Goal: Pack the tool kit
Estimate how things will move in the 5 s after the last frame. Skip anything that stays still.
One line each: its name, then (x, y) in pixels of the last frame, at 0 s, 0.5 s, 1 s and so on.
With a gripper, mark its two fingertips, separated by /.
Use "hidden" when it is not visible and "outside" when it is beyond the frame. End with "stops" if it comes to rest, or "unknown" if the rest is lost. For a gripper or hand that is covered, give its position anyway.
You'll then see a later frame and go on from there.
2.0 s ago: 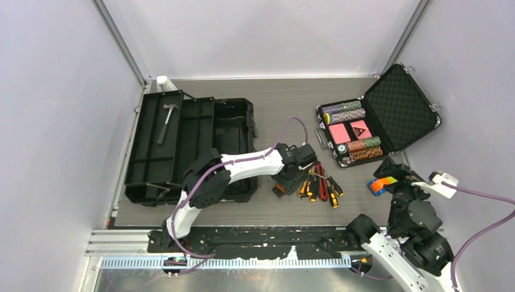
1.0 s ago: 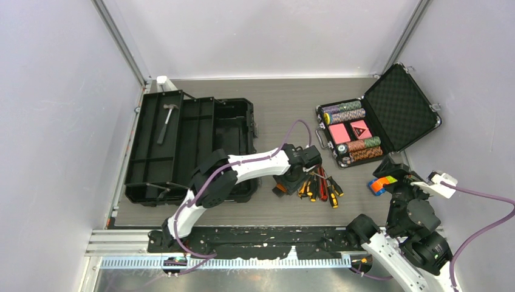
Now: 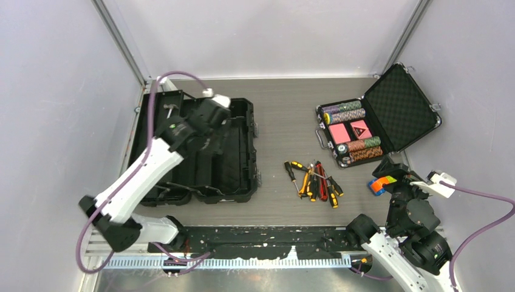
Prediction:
left gripper: (208, 152)/(217, 154) (180, 166)/(189, 163) (163, 175)/(171, 169) (164, 175)/(173, 168) (160, 173)/(169, 166) (156, 170)/(165, 163) (162, 172)/(172, 165) (164, 175)/(175, 166) (158, 179)/(168, 169) (161, 179)/(174, 164) (157, 176)/(174, 158)

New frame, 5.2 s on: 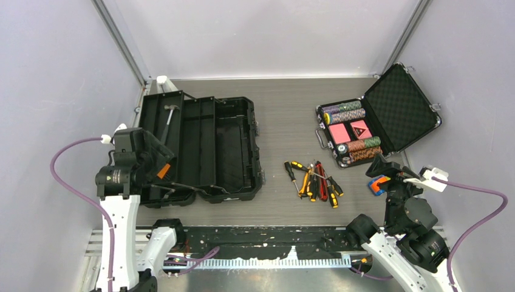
red utility knife: (321, 181) (321, 181) (321, 181) (321, 181) (322, 181) (323, 178) (323, 173) (330, 171) (320, 159) (306, 150) (286, 152)
left gripper: (154, 174)/(174, 156) (163, 180)/(162, 147) (187, 186)/(187, 159) (195, 190)/(201, 165) (193, 188)/(199, 163) (193, 188)/(200, 163) (195, 187)/(202, 162) (202, 184)/(214, 161) (220, 173)/(236, 155) (244, 161)/(261, 145) (274, 146)/(290, 133)
right gripper: (365, 174)/(379, 155) (331, 165)/(345, 166) (314, 174)/(329, 175) (314, 183)/(329, 184) (316, 186)/(330, 188) (318, 184)/(329, 185) (322, 179)/(330, 180) (329, 177)/(335, 177) (322, 170)/(324, 164) (311, 166)/(308, 154) (293, 166)/(288, 154)

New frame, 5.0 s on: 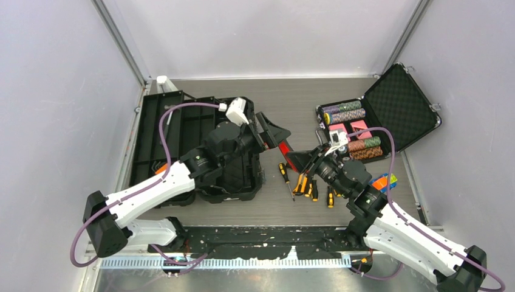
red utility knife: (286, 152) (283, 154) (280, 156) (240, 146) (201, 143) (194, 143) (189, 143) stops
left gripper: (274, 146)/(291, 133) (277, 150)/(290, 140) (275, 149)/(286, 141) (235, 140)/(244, 138) (199, 139)/(207, 139) (193, 137)/(203, 139) (189, 136)/(203, 140) (187, 133)/(207, 136) (181, 153)/(194, 131) (174, 161)/(181, 136) (170, 165)/(174, 139)
right gripper: (293, 166)/(288, 154) (290, 167)/(285, 155) (287, 172)/(281, 158) (283, 161)/(296, 153) (284, 162)/(298, 156) (286, 164)/(300, 157) (286, 164)/(301, 159) (290, 171)/(305, 160) (296, 181)/(309, 182) (292, 180)/(307, 182) (292, 177)/(306, 180)

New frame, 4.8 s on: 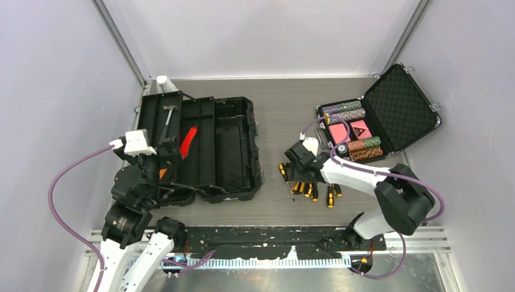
yellow-orange utility knife: (303, 180) (304, 179) (306, 174) (309, 167) (311, 159) (307, 151) (301, 147) hidden hidden hidden hidden
left gripper: (170, 165)/(175, 139) (170, 165)/(174, 139) (184, 166)/(190, 143) (207, 167)/(218, 149) (231, 169)/(246, 155) (270, 178)/(283, 163) (289, 174)/(298, 164) (271, 172)/(279, 168) (231, 175)/(241, 174) (191, 174)/(202, 171) (186, 173)/(196, 173)
right gripper: (290, 178)/(305, 181) (295, 176)/(308, 178) (299, 171)/(311, 174) (304, 163)/(313, 167) (308, 155)/(316, 161) (302, 150)/(311, 155) (297, 147)/(306, 154) (297, 146)/(307, 156) (299, 147)/(310, 162) (307, 148)/(316, 164) (309, 147)/(317, 165)

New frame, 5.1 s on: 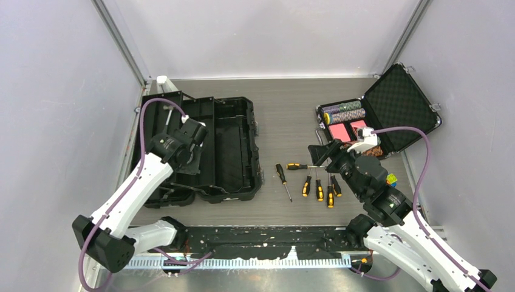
black and yellow screwdriver: (284, 181) (284, 181) (284, 181) (284, 181) (284, 181) (284, 181) (284, 181) (288, 181) (268, 139) (248, 142) (230, 150)
left gripper: (186, 173)/(196, 173) (186, 168)/(197, 169) (184, 162)/(196, 164) (178, 163)/(200, 165) (176, 167)/(201, 165) (175, 168)/(194, 159) (167, 167)/(186, 160) (164, 167)/(183, 162) stops
right gripper: (309, 147)/(317, 165) (311, 147)/(318, 165) (312, 147)/(319, 166) (312, 148)/(319, 166) (299, 157)/(307, 169) (283, 168)/(296, 172) (276, 175)/(288, 173) (280, 173)/(290, 170) (264, 129)/(273, 133) (245, 133)/(253, 136) (229, 140)/(237, 142)

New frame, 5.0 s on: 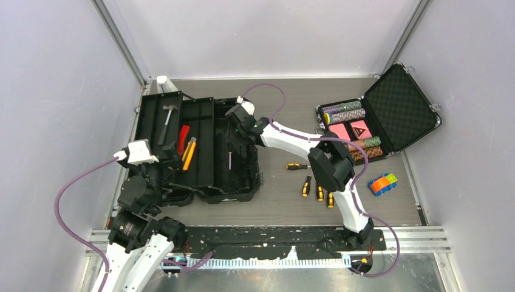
black and yellow screwdriver: (305, 166) (305, 166) (305, 166) (305, 166) (305, 166) (302, 154) hidden (227, 153) (230, 153) (238, 155) (242, 156)
right gripper: (227, 140)/(235, 142) (247, 141)/(258, 139) (267, 141)/(283, 150) (277, 153)/(297, 168) (281, 163)/(298, 173) (282, 148)/(297, 157) (273, 129)/(283, 135) (242, 134)/(250, 137) (228, 143)/(237, 144) (236, 142)/(247, 143) (271, 156)/(283, 152)

